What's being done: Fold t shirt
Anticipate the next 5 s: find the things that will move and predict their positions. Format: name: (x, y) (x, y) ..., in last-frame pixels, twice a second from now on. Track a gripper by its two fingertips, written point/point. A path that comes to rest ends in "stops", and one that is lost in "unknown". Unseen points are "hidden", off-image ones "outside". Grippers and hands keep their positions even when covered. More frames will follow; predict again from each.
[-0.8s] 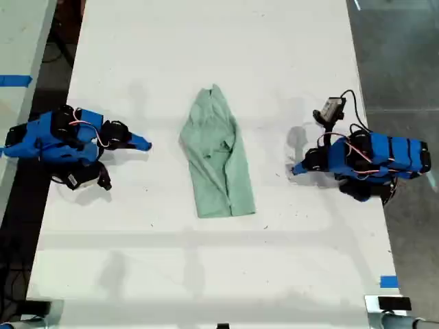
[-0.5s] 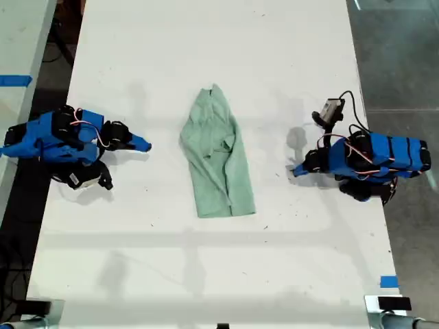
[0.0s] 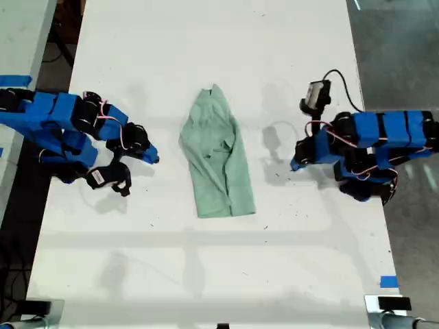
green t-shirt: (217, 156) (217, 156) (215, 156) (214, 155) (211, 152) (208, 150) (206, 138) (202, 130) stops
robot's left gripper: (156, 161)/(156, 161) (197, 203)/(206, 205) (197, 206)/(205, 208) (202, 206)/(202, 206) (202, 206)/(202, 206) (186, 206)/(186, 206) (189, 148)/(190, 148) (178, 113)/(178, 113) (177, 118)/(185, 118) (167, 88)/(169, 88) (146, 142)/(146, 142)
robot's right gripper: (295, 167)/(294, 167) (260, 187)/(251, 188) (260, 197)/(250, 199) (253, 203)/(243, 205) (248, 206)/(245, 207) (242, 197)/(240, 197) (231, 130)/(229, 130) (233, 106)/(232, 106) (244, 117)/(235, 116) (262, 102)/(259, 102) (302, 136)/(300, 136)

